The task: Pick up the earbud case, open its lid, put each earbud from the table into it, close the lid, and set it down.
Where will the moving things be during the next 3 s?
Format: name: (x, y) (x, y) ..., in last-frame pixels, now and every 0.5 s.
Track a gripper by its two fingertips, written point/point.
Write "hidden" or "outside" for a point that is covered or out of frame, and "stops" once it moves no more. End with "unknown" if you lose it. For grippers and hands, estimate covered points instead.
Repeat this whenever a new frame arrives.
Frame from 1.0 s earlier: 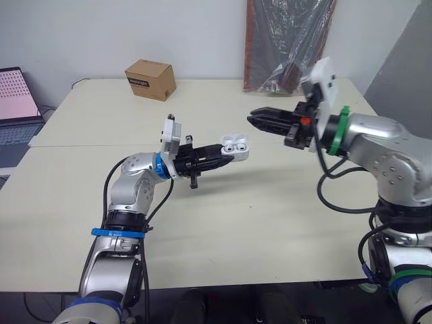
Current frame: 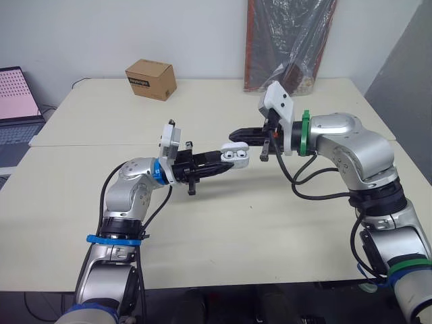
white earbud case: (235, 156) (235, 157) (231, 164) (227, 174) (225, 176) stops
left gripper: (234, 164)/(228, 153) (234, 163)/(228, 153) (231, 168)/(227, 161) (228, 174)/(225, 174) (226, 176)/(223, 177) (209, 178)/(201, 174) (188, 182)/(171, 169)
right gripper: (229, 137)/(230, 136) (234, 145)/(235, 144) (245, 153)/(246, 151) (258, 162)/(258, 160) (256, 166)/(257, 165) (255, 170)/(256, 168) (255, 174)/(256, 173)

